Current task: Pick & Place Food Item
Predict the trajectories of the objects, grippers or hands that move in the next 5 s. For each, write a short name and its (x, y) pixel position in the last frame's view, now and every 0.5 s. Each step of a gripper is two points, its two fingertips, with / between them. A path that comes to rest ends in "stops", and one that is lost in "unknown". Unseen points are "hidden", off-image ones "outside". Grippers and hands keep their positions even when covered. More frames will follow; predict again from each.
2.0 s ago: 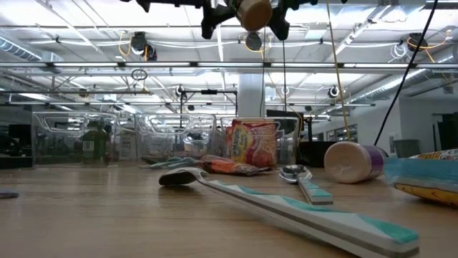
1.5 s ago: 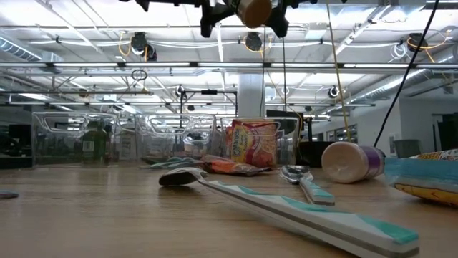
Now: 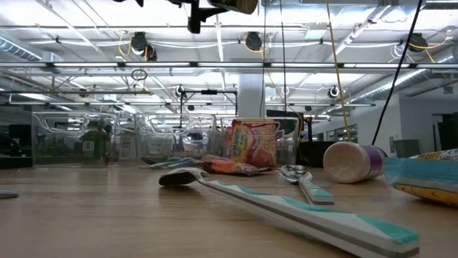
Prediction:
robot's left gripper: (229, 4)/outside outside outside outside outside outside outside outside outside outside outside

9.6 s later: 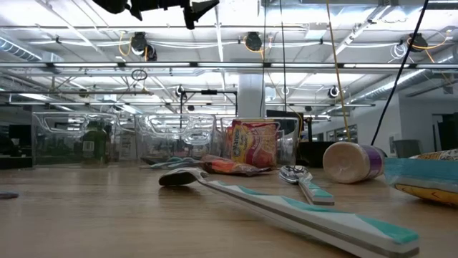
robot's left gripper: outside outside outside outside (239, 14)/outside (241, 10)/outside outside outside outside outside outside

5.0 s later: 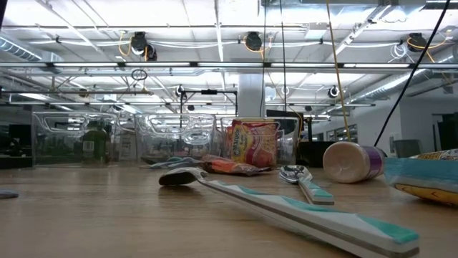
brown bottle with white label: hidden hidden hidden hidden (264, 5) (264, 4) (265, 4) (265, 4) (265, 4) (221, 5) (177, 5)
robot's right gripper: outside outside outside outside/(252, 5) outside/(248, 2) outside outside outside outside outside outside

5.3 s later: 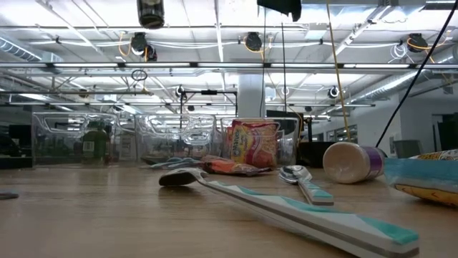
brown bottle with white label: (150, 6) (129, 46) (108, 87) (106, 111) (110, 127) (117, 137) (118, 139) (117, 139) (119, 139) stops
robot's left gripper: outside (129, 56)/(137, 42) (105, 88)/(121, 81) (102, 104)/(121, 99) (106, 119)/(127, 117) (114, 123)/(135, 122) (114, 128)/(135, 127) (112, 129)/(133, 128) (114, 129)/(138, 127) (115, 126)/(140, 125) (126, 98)/(148, 95)
robot's right gripper: outside/(257, 1) outside/(259, 5) outside/(260, 6) outside/(262, 11) outside/(263, 13) stops

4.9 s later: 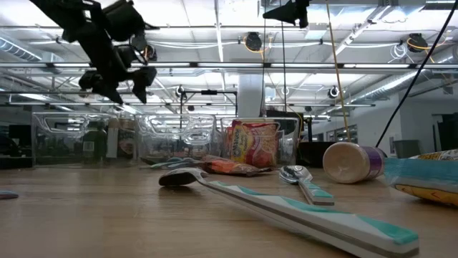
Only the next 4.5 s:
robot's left gripper: (125, 105)/(147, 105) (136, 64)/(154, 52) (155, 36)/(166, 13) (170, 35)/(177, 8) (200, 17)/outside (202, 14)/outside (203, 13)/outside outside outside outside

